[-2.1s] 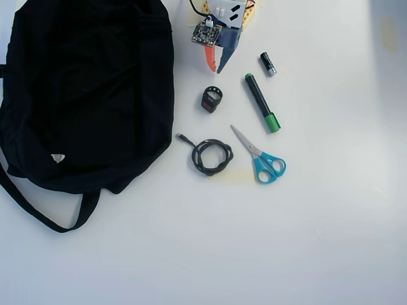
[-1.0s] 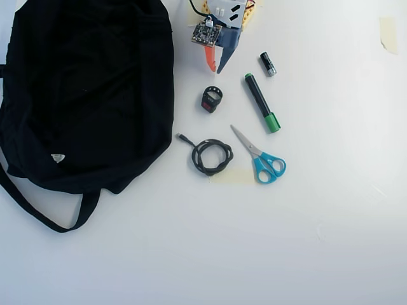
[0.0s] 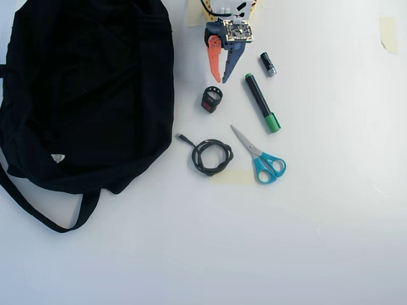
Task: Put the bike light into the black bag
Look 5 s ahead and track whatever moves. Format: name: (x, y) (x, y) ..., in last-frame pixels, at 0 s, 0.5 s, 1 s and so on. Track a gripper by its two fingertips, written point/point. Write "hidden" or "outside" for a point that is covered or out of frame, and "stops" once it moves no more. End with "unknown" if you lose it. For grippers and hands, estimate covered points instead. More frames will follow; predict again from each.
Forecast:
orange and blue gripper: (219, 82)/(223, 83) (234, 118)/(240, 119) (238, 136)/(244, 137) (237, 134)/(243, 134) (236, 102)/(242, 102) (222, 90)/(230, 90) (207, 92)/(220, 92) (192, 93)/(214, 94) (184, 93)/(211, 96) (184, 96)/(211, 98) (186, 100)/(214, 102)

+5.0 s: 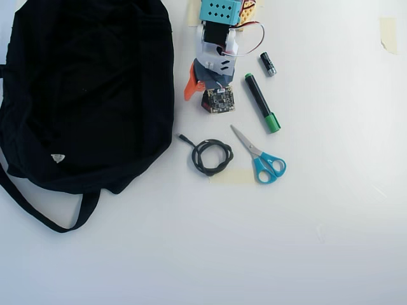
black bike light with strap: (212, 100) (213, 103) (218, 114) (216, 115) (197, 104) (158, 86) (101, 63) (86, 66) stops
orange and blue gripper: (186, 100)/(214, 102) (203, 101)/(215, 103) (211, 107)/(220, 110) (210, 107)/(218, 111) (193, 95)/(203, 104) (160, 79)/(167, 90) (106, 58)/(110, 69) (102, 70)/(116, 84) (146, 94)/(176, 112) (199, 83)/(212, 89) (223, 81)/(228, 83)

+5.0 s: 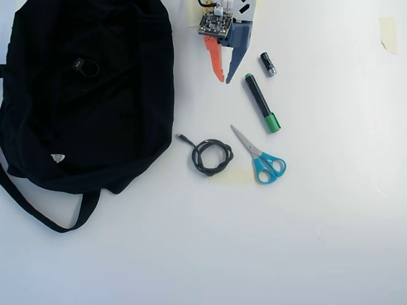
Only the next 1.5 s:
orange and blue gripper: (223, 81)/(228, 83) (228, 82)/(233, 83) (230, 74)/(235, 75) (230, 74)/(235, 75)

